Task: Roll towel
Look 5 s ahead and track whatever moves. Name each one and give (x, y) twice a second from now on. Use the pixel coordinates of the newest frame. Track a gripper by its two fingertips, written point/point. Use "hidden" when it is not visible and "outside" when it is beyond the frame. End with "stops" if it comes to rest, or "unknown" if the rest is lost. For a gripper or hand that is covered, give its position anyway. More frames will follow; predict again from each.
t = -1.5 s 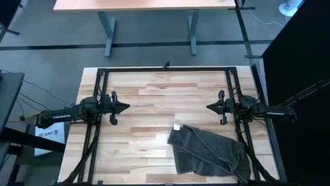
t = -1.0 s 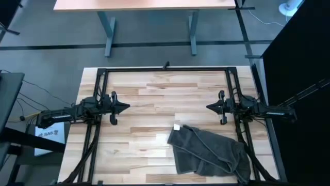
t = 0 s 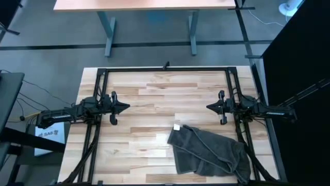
dark gray towel: (210, 153) (210, 153) (210, 153) (210, 153) (210, 153) (209, 152) (206, 150) (202, 147) (194, 140) (178, 125) (170, 123)
robot's left gripper: (130, 106)/(130, 106) (130, 106)/(130, 106) (131, 104)/(131, 104) (154, 116)/(154, 116) (170, 132)/(171, 133) (169, 136)/(170, 138) (173, 138)/(174, 140) (177, 136)/(177, 136) (171, 101)/(171, 101) (169, 91)/(169, 91) (162, 145)/(162, 145)
robot's right gripper: (206, 107)/(206, 107) (206, 107)/(206, 107) (206, 103)/(206, 103) (206, 103)/(206, 103) (206, 103)/(206, 103) (206, 104)/(206, 104) (206, 104)/(206, 104) (206, 104)/(206, 104) (207, 108)/(207, 108) (205, 101)/(205, 101) (201, 99)/(201, 99)

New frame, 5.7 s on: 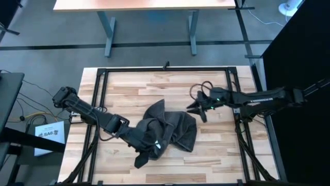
dark gray towel: (167, 130) (167, 130) (167, 131) (167, 131) (167, 131) (167, 131) (167, 131) (167, 130) (167, 130) (166, 128) (168, 119)
robot's right gripper: (186, 111)/(186, 108) (174, 101)/(175, 99) (165, 102)/(167, 100) (162, 102)/(163, 100) (166, 103)/(167, 101) (163, 106)/(164, 105) (164, 101)/(165, 99) (165, 107)/(163, 103) (164, 106)/(162, 102) (161, 104)/(161, 103) (171, 77)/(171, 77)

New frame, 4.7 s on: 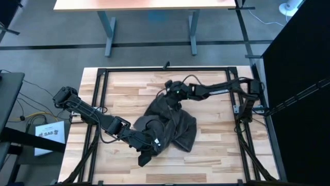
dark gray towel: (166, 127) (170, 115) (176, 97) (175, 101) (173, 106) (174, 113) (177, 121) (179, 126) stops
robot's left gripper: (157, 154)/(157, 154) (150, 149)/(150, 149) (140, 112)/(140, 112) (123, 102)/(123, 102) (122, 128)/(122, 128) (142, 159)/(142, 159) (152, 169)/(152, 170) (126, 151)/(125, 155) (111, 155)/(110, 158) stops
robot's right gripper: (162, 97)/(162, 97) (183, 71)/(183, 71) (201, 59)/(201, 59) (217, 55)/(217, 55) (232, 67)/(232, 67) (221, 87)/(221, 87) (223, 98)/(224, 96) (194, 127)/(193, 122) (157, 166)/(158, 160) (146, 177)/(146, 170) (154, 171)/(155, 165)

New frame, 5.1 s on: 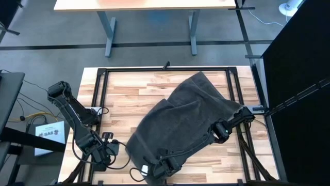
robot's left gripper: (111, 154)/(110, 157) (121, 157)/(120, 160) (135, 161)/(135, 164) (137, 157)/(138, 159) (142, 152)/(143, 155) (144, 151)/(145, 154) (137, 147)/(137, 148) (121, 145)/(121, 145) (119, 140)/(119, 140) (124, 156)/(124, 156) (128, 165)/(127, 167)
robot's right gripper: (157, 171)/(157, 165) (175, 168)/(175, 163) (175, 167)/(175, 161) (175, 167)/(175, 161) (174, 166)/(174, 160) (174, 166)/(174, 160) (175, 165)/(175, 159) (174, 162)/(175, 157) (175, 163)/(176, 158) (176, 166)/(177, 161) (178, 167)/(178, 162)

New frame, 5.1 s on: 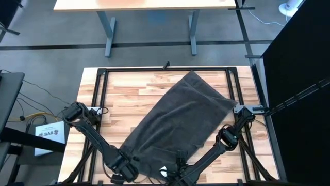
robot's left gripper: (126, 165)/(125, 169) (133, 163)/(132, 166) (127, 160)/(127, 164) (131, 157)/(131, 160) (132, 159)/(133, 162) (133, 160)/(134, 163) (133, 162)/(135, 164) (133, 162)/(135, 165) (133, 162)/(135, 165) (124, 163)/(124, 166) (106, 167)/(105, 170)
robot's right gripper: (178, 166)/(179, 161) (174, 157)/(177, 152) (171, 106)/(174, 103) (184, 92)/(187, 90) (186, 91)/(189, 89) (188, 92)/(190, 91) (185, 89)/(187, 87) (185, 89)/(187, 87) (171, 79)/(173, 77) (166, 84)/(166, 81) (170, 146)/(170, 141)

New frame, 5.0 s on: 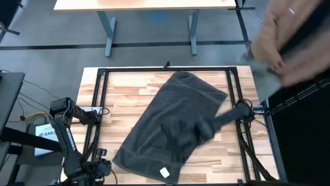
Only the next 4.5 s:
robot's left gripper: (106, 167)/(105, 170) (109, 170)/(107, 175) (119, 165)/(116, 169) (121, 162)/(119, 165) (123, 161)/(123, 161) (122, 162)/(122, 162) (122, 160)/(122, 160) (122, 160)/(122, 160) (119, 156)/(119, 156) (118, 152)/(118, 152)
robot's right gripper: (170, 146)/(170, 141) outside/(176, 180) outside/(179, 185) outside outside/(184, 183) (177, 183)/(183, 179) (173, 180)/(178, 178) (172, 177)/(175, 176) (176, 176)/(176, 176) (175, 170)/(175, 170)

